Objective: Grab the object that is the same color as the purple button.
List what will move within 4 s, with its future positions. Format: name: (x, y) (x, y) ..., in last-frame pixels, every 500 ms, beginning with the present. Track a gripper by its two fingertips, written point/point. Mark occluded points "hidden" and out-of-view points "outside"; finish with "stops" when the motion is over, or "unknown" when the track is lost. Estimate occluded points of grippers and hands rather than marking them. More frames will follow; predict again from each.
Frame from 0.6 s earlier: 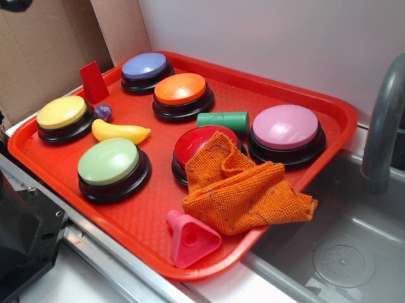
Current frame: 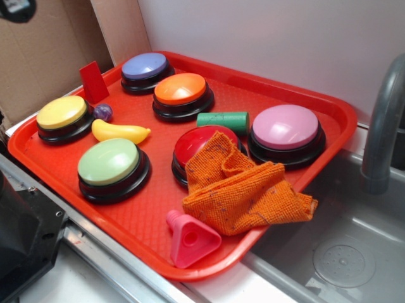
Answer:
purple ball: (103, 113) (103, 113) (103, 113) (103, 113) (103, 114) (100, 104) (96, 87) (91, 71) (89, 61)
robot's right gripper: (1, 11)/(29, 20) (38, 26)/(59, 38) (72, 55)/(91, 69) (93, 84)/(111, 99) (105, 101)/(120, 120) (112, 106)/(124, 122) (110, 108)/(118, 118) (102, 97)/(113, 106) (94, 39)/(110, 44)

